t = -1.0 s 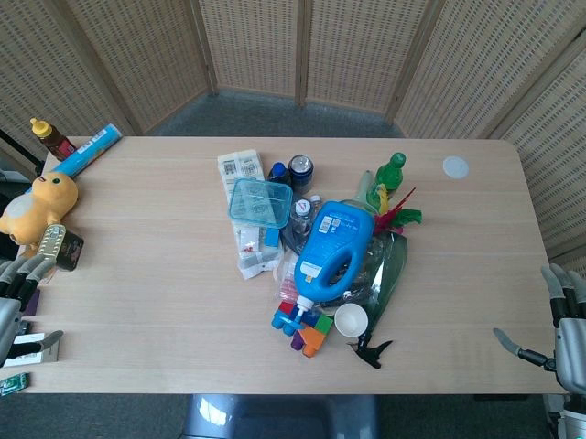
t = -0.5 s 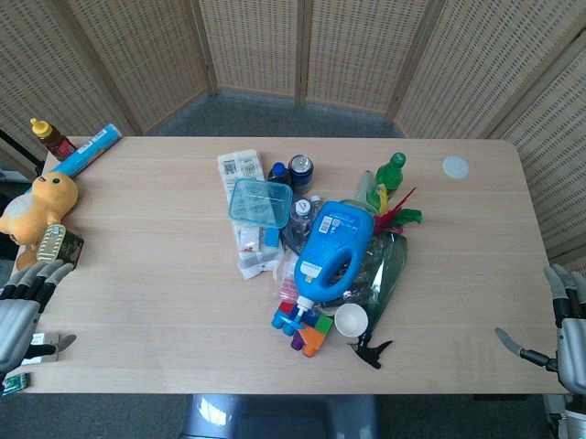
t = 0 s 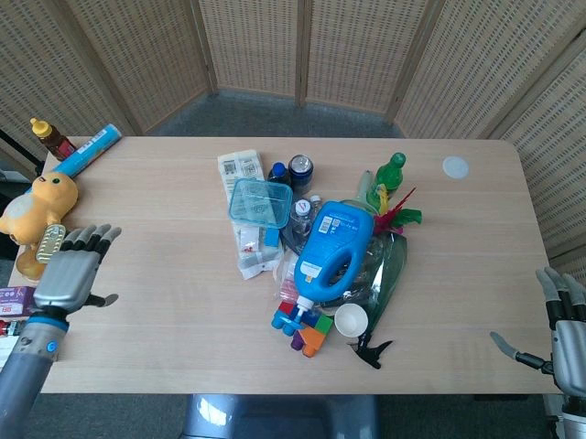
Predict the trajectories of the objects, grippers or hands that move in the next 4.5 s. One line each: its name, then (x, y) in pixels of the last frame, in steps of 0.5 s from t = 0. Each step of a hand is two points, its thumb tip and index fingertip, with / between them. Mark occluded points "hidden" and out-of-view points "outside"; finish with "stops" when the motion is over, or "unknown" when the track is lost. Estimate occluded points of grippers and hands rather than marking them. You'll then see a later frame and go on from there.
translucent blue plastic box: (260, 203) (260, 203) (260, 203) (257, 209) (250, 223) (247, 227) (247, 227) (248, 228) (245, 231) (253, 215)
white wrapped mahjong tile: (249, 241) (249, 241) (249, 241) (247, 253) (243, 284) (242, 296) stops
blue-backed mahjong tile: (272, 237) (272, 237) (272, 237) (269, 250) (261, 284) (257, 334) (256, 341) stops
left robot hand: (117, 296)/(120, 230) (205, 255)/(220, 195) (245, 235)/(257, 177) (246, 237)/(258, 189) (234, 243)/(247, 203) (206, 249)/(226, 197) (231, 252)/(249, 203) (248, 254)/(266, 201) (246, 256)/(262, 206) (249, 238)/(266, 188)
right robot hand: (491, 333)/(537, 270) (487, 332)/(531, 271) (478, 336)/(517, 273) (481, 335)/(522, 273) stops

